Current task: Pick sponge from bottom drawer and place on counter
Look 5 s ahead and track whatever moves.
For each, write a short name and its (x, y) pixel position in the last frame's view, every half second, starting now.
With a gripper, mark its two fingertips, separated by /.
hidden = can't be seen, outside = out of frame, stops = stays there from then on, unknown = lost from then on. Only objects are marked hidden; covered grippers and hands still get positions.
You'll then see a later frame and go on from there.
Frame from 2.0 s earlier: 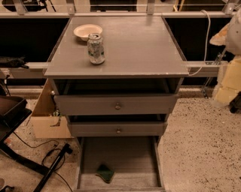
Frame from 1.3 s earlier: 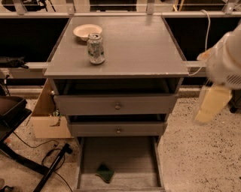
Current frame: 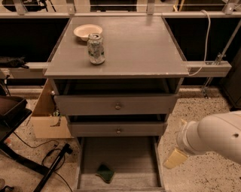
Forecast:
robot gripper with yellow fingers: (165, 166)/(182, 120) (164, 164)/(181, 119) (162, 163)/(178, 120) (156, 165)/(170, 126) (153, 169)/(164, 132) (150, 172)/(159, 137) (143, 176)/(151, 141) (135, 179)/(143, 146) (130, 180)/(139, 149) (126, 181)/(135, 152) (118, 180)/(130, 152)

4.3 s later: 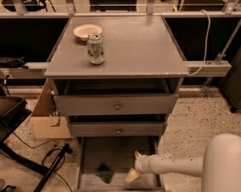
green and yellow sponge: (105, 174) (105, 174) (105, 174) (105, 174) (105, 174) (105, 174) (105, 174) (105, 172) (106, 169) (107, 167) (108, 161)
robot gripper with yellow fingers: (127, 180)/(136, 152) (121, 180)/(132, 152) (111, 179)/(125, 152) (105, 180)/(120, 155) (102, 182)/(117, 159) (100, 185)/(116, 162) (100, 184)/(115, 162) (101, 180)/(114, 163) (103, 176)/(113, 163) (104, 173)/(113, 163) (105, 167)/(114, 157)

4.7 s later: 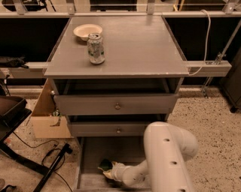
green and yellow sponge: (107, 167) (109, 158) (110, 150) (111, 142) (122, 124) (123, 126) (130, 128) (145, 128) (166, 114) (182, 93) (189, 69)
robot gripper with yellow fingers: (104, 172)/(113, 162) (105, 165)/(114, 155) (106, 157)/(115, 146) (107, 150)/(115, 137) (118, 132)/(127, 120) (120, 133)/(127, 120) (128, 137)/(133, 122) (143, 139)/(146, 121) (164, 125)/(167, 106) (180, 103)/(185, 84) (188, 79)/(196, 61)

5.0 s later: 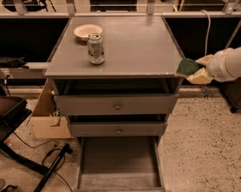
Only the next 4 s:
green and yellow sponge: (189, 69) (182, 48) (172, 36) (161, 32) (156, 31) (155, 32) (156, 46) (157, 59) (157, 59)
robot gripper with yellow fingers: (188, 79)/(196, 61) (180, 58)/(190, 40) (169, 46)/(179, 29) (159, 42)/(168, 26) (154, 41)/(163, 25) (153, 42)/(162, 26) (152, 48)/(166, 22) (152, 52)/(170, 15) (153, 48)/(174, 6)

